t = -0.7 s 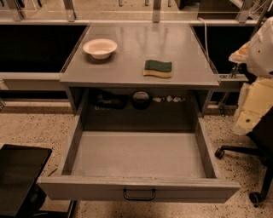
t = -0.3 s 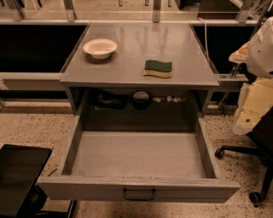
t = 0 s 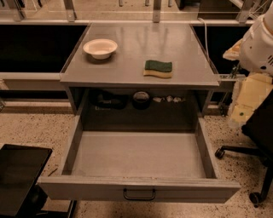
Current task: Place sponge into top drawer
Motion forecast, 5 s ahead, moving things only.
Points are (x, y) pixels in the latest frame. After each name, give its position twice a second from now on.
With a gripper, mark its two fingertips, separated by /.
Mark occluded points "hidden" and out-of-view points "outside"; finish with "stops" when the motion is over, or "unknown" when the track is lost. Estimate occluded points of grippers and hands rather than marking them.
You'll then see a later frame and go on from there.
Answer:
green and yellow sponge: (158, 69) (158, 69) (158, 69) (158, 69) (158, 69) (158, 69) (158, 69) (158, 69) (157, 70) (158, 69) (167, 66)
robot gripper: (233, 125)/(224, 56) (202, 105)/(196, 50) (184, 95)/(181, 49) (172, 90)/(171, 50) (160, 86)/(162, 52) (160, 87)/(164, 56) (161, 87)/(164, 58) (161, 87)/(164, 59) (161, 85)/(163, 64) (164, 82)/(164, 67) (172, 77)/(173, 64)

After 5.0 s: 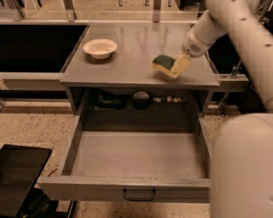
green and yellow sponge: (167, 66) (174, 53) (181, 41) (179, 55) (177, 81) (181, 103) (188, 115) (189, 120) (185, 126) (176, 141) (168, 154)
robot gripper: (172, 77)/(173, 64) (179, 67)/(181, 54) (186, 58)/(189, 43) (184, 74)/(188, 58) (182, 100)/(186, 84) (184, 120)/(188, 105) (189, 131)/(192, 118) (189, 136)/(193, 123) (186, 142)/(190, 128) (179, 156)/(183, 142) (172, 169)/(176, 155)

